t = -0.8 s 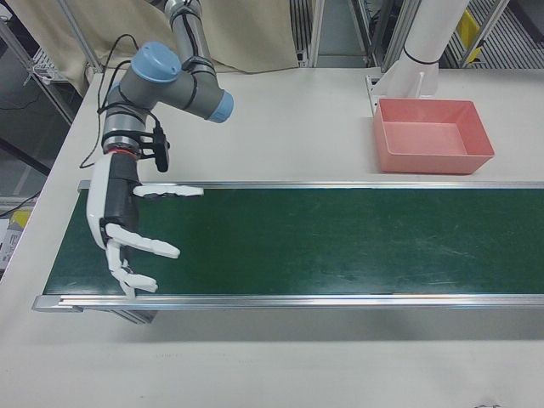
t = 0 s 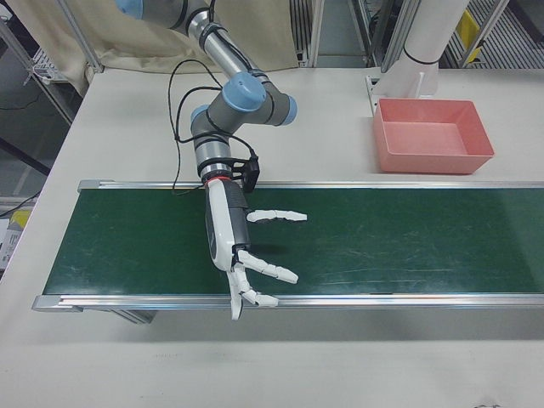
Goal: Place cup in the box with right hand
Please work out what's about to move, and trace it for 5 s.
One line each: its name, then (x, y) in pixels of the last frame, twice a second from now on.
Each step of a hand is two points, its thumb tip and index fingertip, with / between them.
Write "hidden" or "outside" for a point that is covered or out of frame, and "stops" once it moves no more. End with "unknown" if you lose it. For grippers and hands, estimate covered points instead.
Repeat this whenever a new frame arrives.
blue cup: hidden hidden (542, 244) (506, 245) (459, 246) (406, 246) (352, 247) (312, 243) (320, 220) (355, 182) (417, 128)
robot hand: (306, 218)/(298, 280) (311, 222)/(303, 281) (317, 226)/(308, 282) (320, 230)/(311, 281) (322, 234)/(314, 281) (319, 232)/(314, 281) (317, 230)/(314, 281) (316, 224)/(318, 275) (321, 203)/(332, 246) (354, 168)/(371, 203) (411, 119)/(434, 147)

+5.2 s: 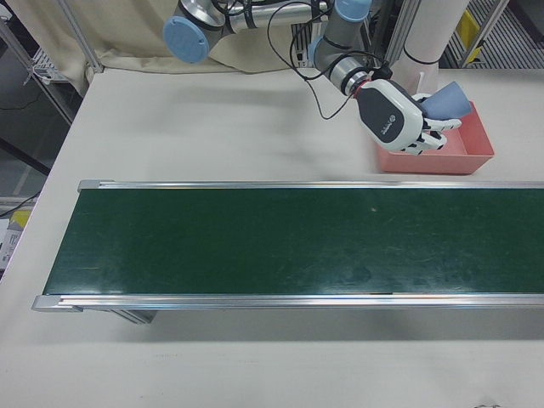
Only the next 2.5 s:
blue cup: (443, 105) (434, 119) (425, 132) (416, 144) (412, 143) (410, 143)
robot hand: (436, 98)/(461, 123) (439, 91)/(465, 123) (442, 85)/(468, 122) (444, 79)/(471, 121) (439, 73)/(465, 111) (435, 69)/(461, 105)

